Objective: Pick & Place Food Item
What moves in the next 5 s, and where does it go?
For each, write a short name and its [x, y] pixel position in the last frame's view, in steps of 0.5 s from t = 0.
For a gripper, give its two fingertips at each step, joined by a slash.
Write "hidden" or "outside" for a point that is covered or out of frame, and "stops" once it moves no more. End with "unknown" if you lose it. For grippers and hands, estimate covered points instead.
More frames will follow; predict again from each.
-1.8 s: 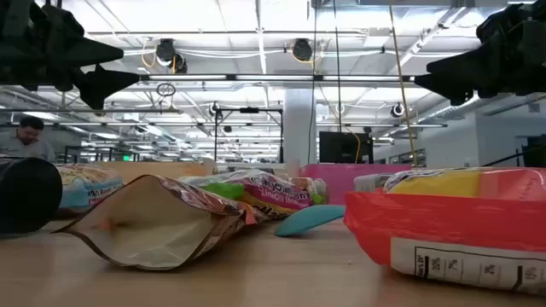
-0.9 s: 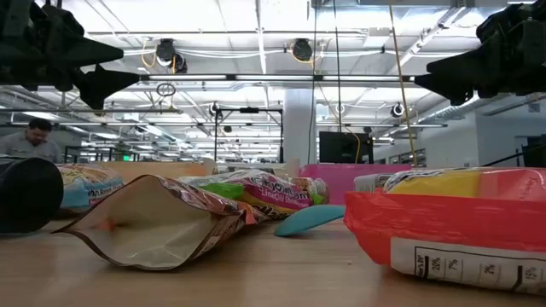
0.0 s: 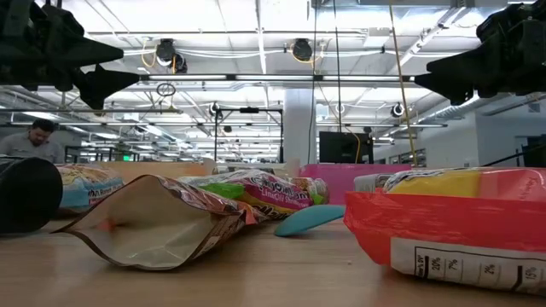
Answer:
yellow and blue ramen packet: [75, 189] [75, 189] [75, 189] [75, 189] [75, 189] [75, 189] [75, 189] [75, 189] [75, 189] [71, 189] [64, 189]
robot's left gripper: [141, 78]/[124, 55] [142, 65]/[125, 39] [141, 48]/[128, 23] [142, 51]/[132, 28] [140, 26]/[133, 3] [186, 39]/[182, 20] [210, 55]/[215, 45] [161, 109]/[165, 102] [103, 144]/[107, 138] [79, 189]/[84, 179] [61, 198]/[64, 188]
robot's right gripper: [429, 78]/[418, 89] [429, 75]/[418, 91] [429, 76]/[418, 88] [427, 57]/[417, 79] [404, 19]/[389, 46] [377, 48]/[355, 69] [370, 70]/[344, 94] [370, 69]/[343, 92] [375, 70]/[344, 90] [354, 75]/[333, 89] [351, 77]/[332, 91]

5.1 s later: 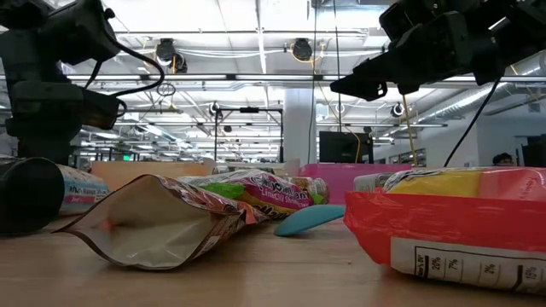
yellow and blue ramen packet: [63, 188] [56, 188] [86, 161] [113, 117] [146, 97] [178, 92] [197, 94] [208, 93] [215, 89] [210, 96] [186, 113]
robot's left gripper: [58, 199]/[60, 192] [41, 191]/[41, 190] [96, 121]/[96, 121] [121, 71]/[121, 71] [152, 51]/[152, 51] [182, 56]/[182, 56] [207, 60]/[207, 60] [210, 58]/[210, 58] [224, 48]/[224, 48] [213, 65]/[213, 65] [192, 84]/[192, 84]
robot's right gripper: [351, 77]/[332, 91] [351, 77]/[332, 91] [351, 77]/[332, 91] [351, 78]/[332, 91] [350, 73]/[330, 87] [348, 67]/[329, 82] stops

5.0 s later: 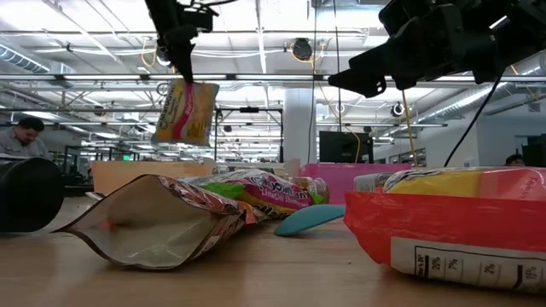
yellow and blue ramen packet: [186, 113] [169, 120] [162, 139] [166, 143] [163, 148] [156, 162] [160, 166] [164, 169] hidden hidden hidden
robot's left gripper: [192, 84]/[192, 84] [176, 94]/[176, 94] [170, 113]/[170, 113] [172, 116]/[172, 116] [167, 122]/[167, 122] [159, 137]/[159, 137] [162, 140]/[162, 140] [161, 151]/[161, 151] [162, 151]/[163, 151] [166, 150]/[170, 149] [168, 149]/[174, 148]
robot's right gripper: [348, 69]/[330, 85] [348, 69]/[330, 87] [349, 73]/[332, 91] [345, 80]/[332, 96] stops

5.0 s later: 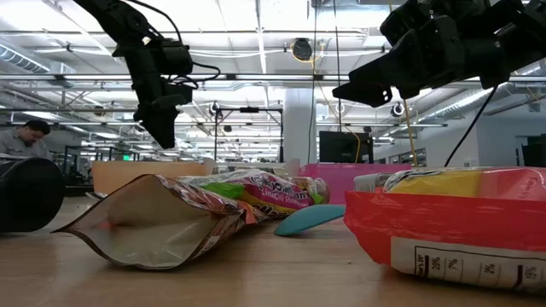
robot's left gripper: [168, 149]/[174, 148] [175, 166]/[181, 165] [177, 178]/[183, 179] [179, 125]/[185, 123] [170, 69]/[176, 61] [206, 56]/[206, 42] [227, 58]/[222, 43] [243, 59]/[240, 45] [240, 83]/[237, 70] [186, 116]/[191, 101] [127, 132]/[134, 115]
robot's right gripper: [348, 82]/[334, 97] [347, 79]/[333, 95] [348, 82]/[334, 98] [348, 82]/[334, 97] [348, 82]/[334, 97] [348, 81]/[334, 97] [344, 68]/[330, 80] [343, 65]/[330, 77] [341, 61]/[329, 70] [331, 40]/[327, 47] [334, 36]/[327, 46]

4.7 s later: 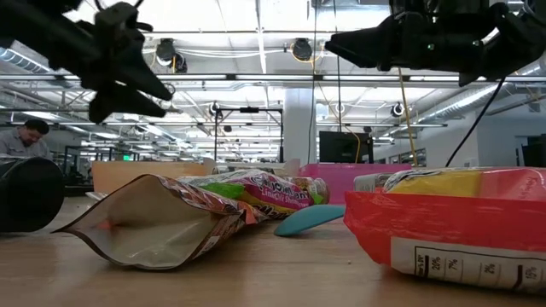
metal spoon with green handle: [162, 200] [162, 200] [162, 200] [162, 200] [165, 200] [174, 200] [191, 192] [216, 144] [239, 68] [241, 81] [243, 99]
pink Maruchan ramen packet: [249, 194] [249, 194] [249, 194] [249, 194] [249, 194] [251, 194] [256, 195] [264, 195] stops
small spice jar: [306, 191] [306, 191] [306, 191] [306, 191] [306, 191] [306, 191] [309, 191] [319, 191] [322, 191] [324, 191] [327, 191]
robot's left gripper: [165, 113]/[171, 97] [99, 156]/[112, 142] [78, 190]/[95, 180] [79, 202]/[97, 194] [99, 198]/[116, 190] [98, 209]/[113, 204] [121, 197]/[122, 197] [148, 154]/[148, 153] [182, 88]/[183, 88] [191, 100]/[192, 100] [194, 120]/[195, 120]
robot's right gripper: [332, 41]/[326, 48] [334, 36]/[327, 46] [334, 38]/[326, 48] [334, 39]/[326, 50] [334, 40]/[326, 50] [334, 40]/[326, 51] [333, 40]/[326, 51] [333, 40]/[326, 51] [334, 39]/[326, 49] [347, 22]/[332, 20] [301, 72]/[295, 45]

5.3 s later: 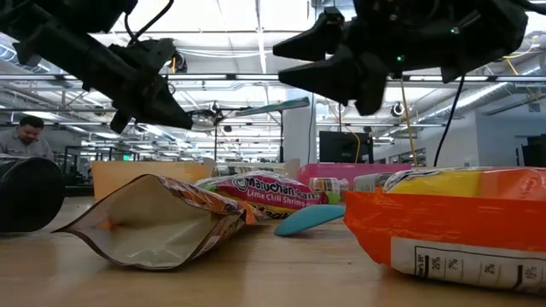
metal spoon with green handle: [245, 112] [248, 95] [251, 78] [253, 65] [253, 65] [251, 68] [249, 72] [260, 85] [259, 96] [262, 118] [268, 143]
robot's left gripper: [194, 124]/[194, 124] [196, 115]/[196, 115] [206, 88]/[206, 88] [206, 85]/[206, 85] [205, 85]/[205, 85] [205, 86]/[205, 86] [213, 77]/[217, 67] [211, 52]/[215, 36] [184, 8]/outside [181, 17]/[179, 2] [185, 26]/[185, 13]
robot's right gripper: [277, 82]/[275, 59] [281, 79]/[286, 73] [303, 48]/[299, 61] [306, 32]/[300, 50] [303, 41]/[301, 49] [301, 50]/[301, 52] [300, 54]/[300, 55] [307, 61]/[307, 62] [294, 61]/[295, 62] [289, 97]/[289, 97] [293, 111]/[294, 111]

